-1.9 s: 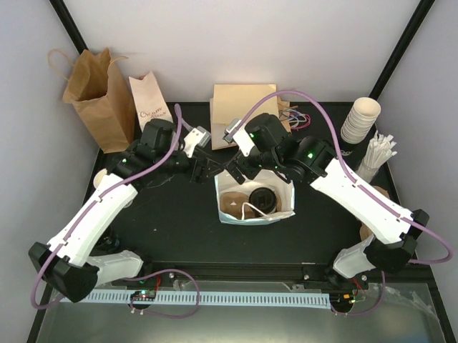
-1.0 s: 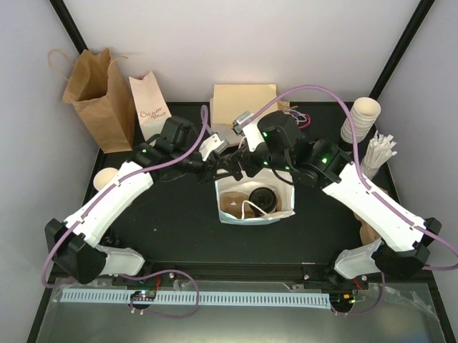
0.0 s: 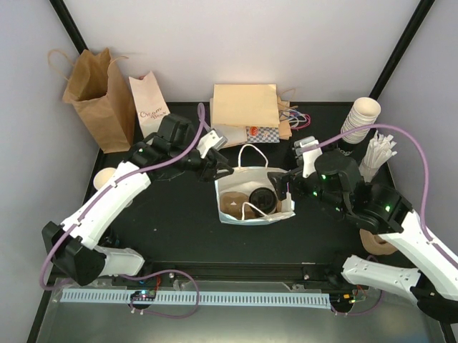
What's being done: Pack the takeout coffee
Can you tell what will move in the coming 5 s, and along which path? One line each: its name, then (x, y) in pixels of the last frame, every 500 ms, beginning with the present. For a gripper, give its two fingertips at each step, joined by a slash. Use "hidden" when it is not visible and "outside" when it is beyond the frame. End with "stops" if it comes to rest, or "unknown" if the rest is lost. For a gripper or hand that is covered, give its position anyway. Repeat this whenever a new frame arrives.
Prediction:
robot's left gripper: (227, 163)/(233, 172) (209, 147)/(224, 169) (187, 147)/(208, 167) (187, 147)/(207, 168) (187, 148)/(208, 169) (188, 149)/(208, 170) (189, 149)/(209, 170) (192, 150)/(211, 171) (195, 151)/(213, 172) (212, 156)/(228, 176) (210, 150)/(230, 172)
robot's right gripper: (268, 174)/(297, 162) (279, 166)/(309, 161) (277, 169)/(307, 166) (281, 164)/(311, 162) (281, 165)/(309, 161) (279, 167)/(308, 162) (275, 172)/(302, 165) (277, 176)/(306, 170) (284, 175)/(312, 173) (284, 183)/(304, 181) (287, 170)/(287, 170)

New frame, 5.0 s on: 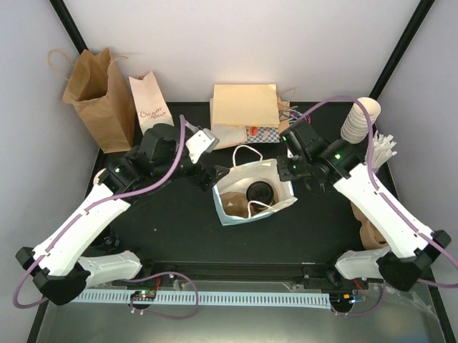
light blue paper bag: (253, 193) (242, 180) (230, 160) stops
black lidded coffee cup: (260, 195) (244, 177) (241, 163) stops
brown pulp cup carrier: (248, 202) (238, 190) hidden hidden hidden hidden hidden hidden hidden hidden hidden
robot's left gripper: (208, 149)/(228, 170) (167, 148)/(194, 161) (158, 160)/(186, 169) (159, 160)/(186, 170) (160, 161)/(187, 171) (161, 165)/(187, 176) (166, 178)/(190, 189) stops
robot's right gripper: (285, 167)/(285, 167) (260, 141)/(261, 141) (254, 123)/(262, 122) (253, 122)/(270, 118) (256, 115)/(285, 110) (272, 108)/(306, 105) (284, 131)/(318, 128) (289, 146)/(322, 145) (305, 123)/(337, 128) (346, 99)/(363, 106) (349, 103)/(361, 106)

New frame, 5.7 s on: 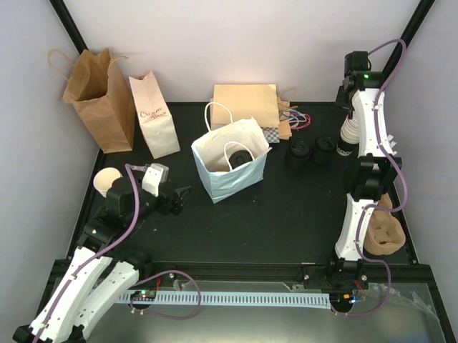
black paper cup with white interior: hidden hidden (364, 106) (351, 104) (333, 106) (301, 166) (270, 217) (264, 220) (258, 224) stops
robot's right gripper: (353, 105)/(357, 106) (356, 105)/(357, 105) (363, 99)/(363, 99) (381, 79)/(383, 80) (338, 93)/(339, 93) (293, 177)/(294, 177) (267, 211)/(267, 210) (253, 219)/(254, 219) (248, 222)/(256, 216) (249, 202)/(258, 197) (287, 163)/(304, 162)

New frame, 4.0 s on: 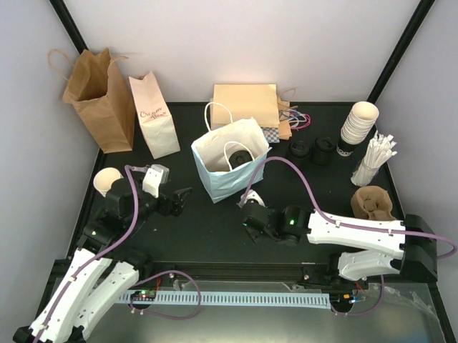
robot's right gripper: (248, 222)/(256, 216) (249, 201)/(259, 196) (288, 162)/(304, 162) (287, 148)/(311, 150) (288, 144)/(314, 147) (287, 144)/(311, 146) (290, 145)/(312, 147) stops

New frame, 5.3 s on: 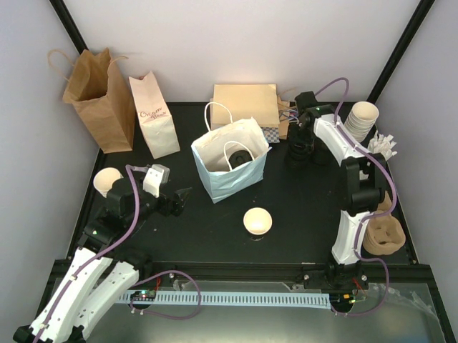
black plastic lid: (300, 144) (303, 154) (291, 194) (270, 216) (262, 221) (260, 221) (259, 222) (258, 222) (256, 222) (254, 222) (252, 225)
robot's left gripper: (168, 179)/(191, 189) (168, 179)/(192, 189) (176, 181)/(197, 191) (198, 201)/(215, 209) (206, 208)/(222, 213) (194, 204)/(208, 203) (204, 211)/(220, 210) (213, 211)/(226, 211) (216, 211)/(229, 212) (219, 213)/(231, 213) (224, 216)/(235, 215)
robot's right gripper: (292, 141)/(311, 144) (294, 152)/(314, 154) (279, 189)/(300, 188) (259, 215)/(279, 209) (253, 223)/(271, 215) (251, 220)/(269, 212) (250, 223)/(268, 214) (246, 222)/(264, 211) (245, 224)/(263, 212) stops

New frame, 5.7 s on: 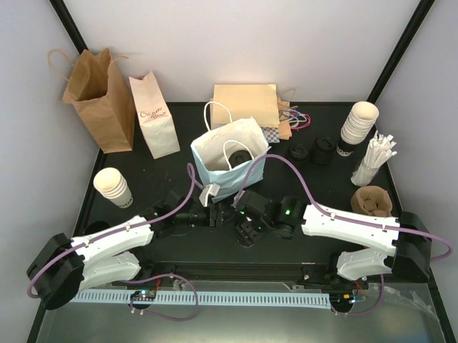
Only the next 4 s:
robot's left gripper: (229, 216)/(237, 216) (231, 218)/(236, 218) (231, 221)/(235, 221) (231, 221)/(235, 222) (232, 222)/(236, 223) (233, 222)/(236, 222) (230, 223)/(234, 223) (230, 225)/(236, 226) (233, 223)/(239, 224)
robot's right gripper: (239, 232)/(254, 219) (236, 235)/(251, 221) (236, 235)/(251, 221) (236, 236)/(251, 221) (236, 237)/(251, 222) (236, 236)/(251, 222) (234, 239)/(248, 224) (235, 242)/(248, 226) (234, 244)/(247, 227)

